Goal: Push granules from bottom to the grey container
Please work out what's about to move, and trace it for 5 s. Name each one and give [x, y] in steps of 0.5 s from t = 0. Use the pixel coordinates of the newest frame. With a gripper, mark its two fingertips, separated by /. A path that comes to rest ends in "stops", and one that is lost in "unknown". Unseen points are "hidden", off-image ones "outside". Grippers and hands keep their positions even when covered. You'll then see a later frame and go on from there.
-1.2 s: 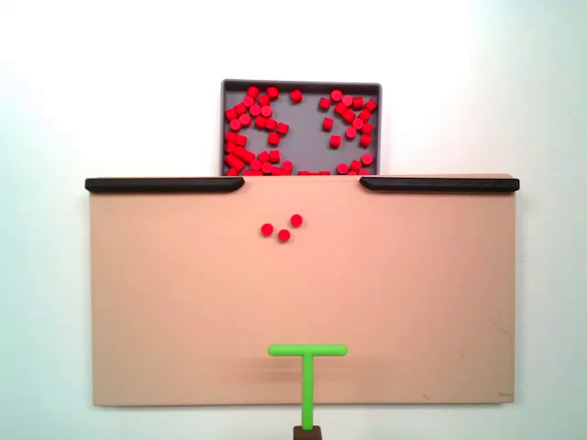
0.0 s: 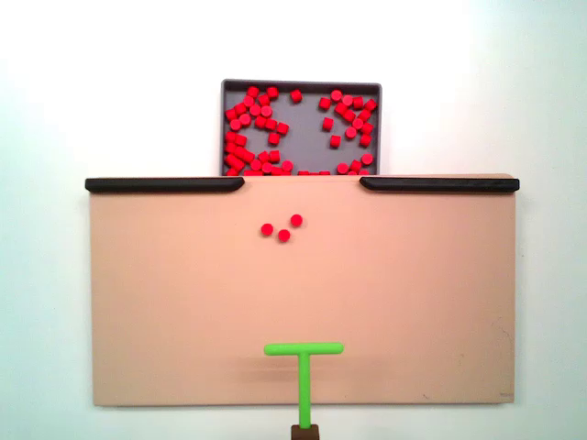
green T-shaped pusher with brown handle: [305, 401] [305, 401] [305, 401] [302, 400] [298, 399] [294, 386] [290, 365] [287, 332] [285, 317] [285, 291] [293, 250]
red cylindrical granule: [267, 229] [267, 229] [267, 229] [267, 229] [267, 229] [267, 229] [267, 229] [267, 229] [267, 229] [267, 226] [260, 191]
red cylindrical granule: [283, 236] [283, 236] [283, 236] [283, 236] [283, 236] [283, 236] [283, 236] [283, 236] [283, 236] [284, 228] [278, 197]
red cylindrical granule: [296, 220] [296, 220] [296, 220] [296, 220] [296, 220] [296, 220] [296, 220] [296, 220] [296, 220] [296, 220] [309, 187]
black robot gripper: outside outside outside outside [281, 436]/[314, 436] [278, 424]/[311, 424] [274, 402]/[306, 402] [271, 369]/[303, 369] [270, 352]/[302, 353] [268, 325]/[300, 327] [275, 283]/[308, 285]

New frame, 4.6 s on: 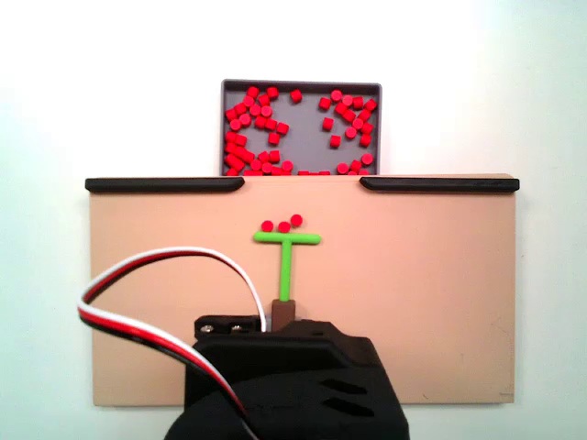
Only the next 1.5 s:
green T-shaped pusher with brown handle: [285, 285] [294, 241] [304, 197] [307, 218]
red cylindrical granule: [267, 225] [258, 182] [249, 138] [247, 129]
red cylindrical granule: [284, 226] [277, 190] [269, 153] [268, 146]
red cylindrical granule: [296, 220] [312, 179] [327, 138] [330, 129]
black robot gripper: [268, 319]/[300, 322] [277, 274]/[310, 276] [287, 229]/[319, 230] [288, 260]/[326, 261]

